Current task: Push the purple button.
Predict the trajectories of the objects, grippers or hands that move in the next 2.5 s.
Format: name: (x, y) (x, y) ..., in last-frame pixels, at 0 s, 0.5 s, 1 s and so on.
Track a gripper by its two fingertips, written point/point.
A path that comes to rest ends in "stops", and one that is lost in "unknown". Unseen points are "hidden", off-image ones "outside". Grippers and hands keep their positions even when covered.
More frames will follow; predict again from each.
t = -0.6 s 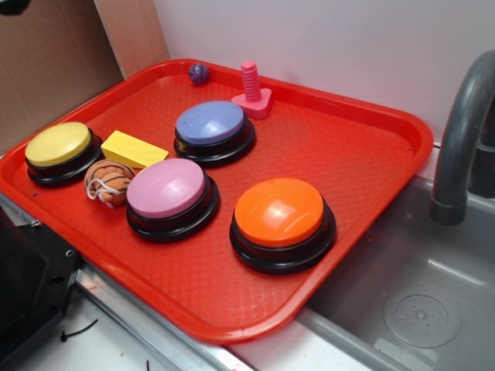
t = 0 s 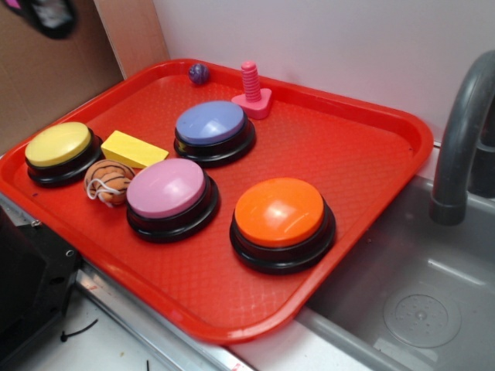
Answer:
robot's right gripper: (30, 14)/(62, 29) (136, 57)/(157, 78) (180, 94)/(197, 117) (197, 107)/(217, 130) (173, 90)/(198, 111) (146, 61)/(173, 77)

